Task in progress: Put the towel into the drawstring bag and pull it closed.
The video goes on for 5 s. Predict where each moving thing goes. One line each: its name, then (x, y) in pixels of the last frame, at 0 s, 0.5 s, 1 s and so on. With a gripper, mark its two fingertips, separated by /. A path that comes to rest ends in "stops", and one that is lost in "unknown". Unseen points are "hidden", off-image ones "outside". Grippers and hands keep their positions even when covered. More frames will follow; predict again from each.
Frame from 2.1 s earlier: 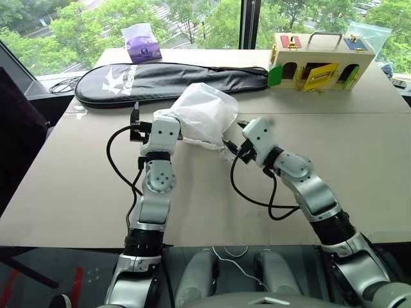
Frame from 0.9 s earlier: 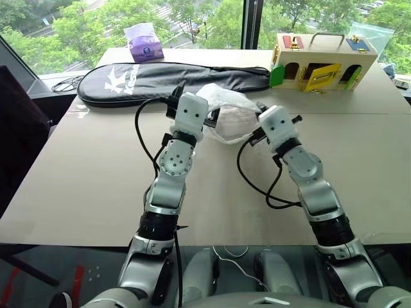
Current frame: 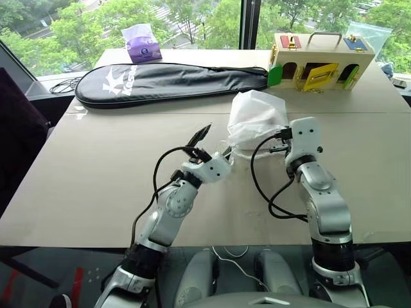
left gripper: (211, 124)/(231, 146) (209, 124)/(231, 148) (170, 146)/(195, 164) (187, 141)/(209, 162) (204, 132)/(222, 155) (199, 126)/(219, 147) (202, 126)/(222, 150) (202, 128)/(223, 150) (203, 128)/(223, 150) (196, 128)/(217, 148) (194, 124)/(216, 144)
right gripper: (280, 129)/(283, 127) (272, 134)/(275, 132) (273, 135)/(275, 133) (270, 133)/(273, 131) (268, 132)/(271, 130) stops

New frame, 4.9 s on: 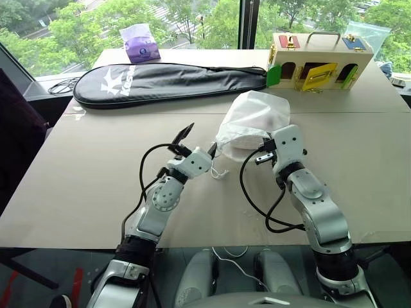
white drawstring bag: (254, 126) (254, 126) (254, 126) (254, 125) (254, 122) (252, 119) (251, 119) (249, 120) (243, 125) stops
left gripper: (194, 123)/(216, 142) (196, 132)/(216, 152) (199, 128)/(220, 149) (199, 124)/(220, 146) (182, 117)/(208, 134) (165, 115)/(194, 128) (150, 120)/(181, 129) (145, 128)/(176, 134) (163, 130)/(191, 138) (170, 129)/(197, 140) (166, 129)/(194, 139)
right gripper: (266, 134)/(269, 132) (267, 134)/(270, 132) (267, 134)/(269, 132) (266, 134)/(269, 132) (266, 134)/(269, 132) (264, 136)/(266, 134) (263, 138)/(265, 136) (262, 139)/(265, 136) (256, 151)/(272, 139) (240, 170)/(258, 162) (253, 167)/(256, 165)

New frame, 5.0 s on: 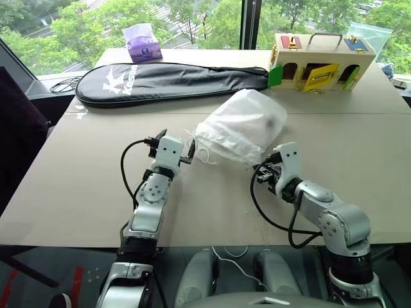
white drawstring bag: (242, 126) (241, 124) (245, 124) (251, 128) (257, 131) (260, 132) (259, 133) (262, 133) (269, 132) (276, 132) (278, 132)
left gripper: (166, 129)/(194, 139) (165, 126)/(193, 136) (163, 126)/(191, 135) (161, 137)/(186, 145) (159, 148)/(180, 155) (190, 160)/(203, 172) (211, 162)/(216, 167) (204, 160)/(206, 162) (169, 143)/(171, 144) (133, 126)/(135, 127) (130, 120)/(133, 121)
right gripper: (253, 167)/(256, 165) (278, 151)/(281, 149) (290, 144)/(293, 142) (300, 141)/(303, 139) (310, 137)/(313, 136) (308, 136)/(311, 135) (306, 136)/(309, 134) (311, 135)/(315, 133) (327, 133)/(330, 131) (343, 131)/(346, 129) (333, 139)/(337, 136)

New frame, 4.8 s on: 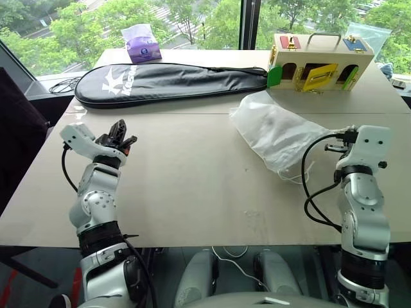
white drawstring bag: (279, 132) (278, 133) (276, 134) (274, 135) (272, 135) (272, 136) (272, 137) (267, 129) (257, 123) (250, 125) (246, 126)
pale pink towel: hidden hidden hidden hidden hidden hidden hidden hidden (260, 126) (253, 128) (247, 128)
left gripper: (121, 119)/(124, 120) (143, 121)/(146, 122) (165, 123)/(168, 125) (172, 123)/(175, 125) (176, 125)/(178, 126) (180, 126)/(182, 127) (186, 126)/(189, 128) (209, 108)/(211, 110) (236, 105)/(238, 108) (226, 117)/(238, 127) (202, 122)/(225, 139)
right gripper: (349, 130)/(353, 127) (308, 154)/(313, 150) (266, 178)/(274, 172) (255, 177)/(265, 171) (255, 176)/(261, 172) (264, 173)/(271, 165) (282, 164)/(293, 149) (271, 133)/(278, 122) (253, 109)/(255, 104) (239, 117)/(241, 113) (228, 112)/(231, 109)

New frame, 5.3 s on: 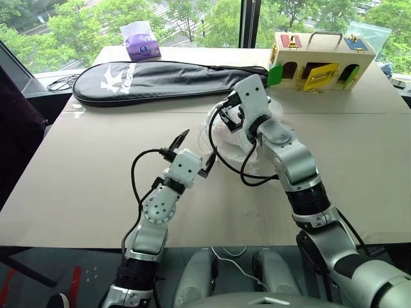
white drawstring bag: (243, 127) (243, 128) (243, 128) (243, 128) (241, 123) (240, 119) (230, 133) (236, 142) (236, 142) (236, 142) (239, 151)
pale pink towel: (243, 127) (243, 127) (243, 127) (243, 127) (242, 126) (241, 124) (234, 135) hidden hidden hidden hidden
left gripper: (189, 129)/(216, 148) (196, 122)/(212, 134) (197, 126)/(204, 129) (199, 127)/(202, 128) (176, 125)/(179, 126) (156, 123)/(159, 124) (158, 119)/(161, 120) (161, 119)/(164, 120) (161, 120)/(164, 121) stops
right gripper: (223, 105)/(225, 101) (222, 110)/(224, 107) (222, 110)/(224, 107) (221, 110)/(223, 107) (223, 111)/(226, 108) (225, 112)/(228, 109) (227, 130)/(245, 108) (250, 185)/(265, 172) (255, 193)/(270, 180) (253, 184)/(256, 181) (252, 206)/(256, 203)

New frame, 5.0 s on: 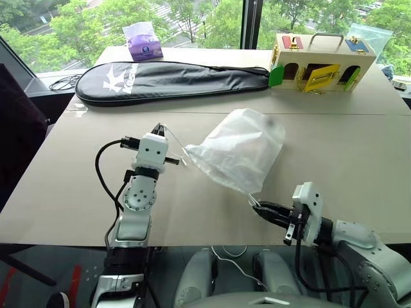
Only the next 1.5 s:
white drawstring bag: (239, 151) (245, 140) (255, 125) (260, 124)
left gripper: (159, 123)/(162, 124) (136, 121)/(139, 122) (128, 124)/(132, 125) (128, 129)/(132, 130)
right gripper: (252, 206)/(256, 203) (294, 191)/(297, 187) (344, 156)/(348, 153) (369, 153)/(372, 150)

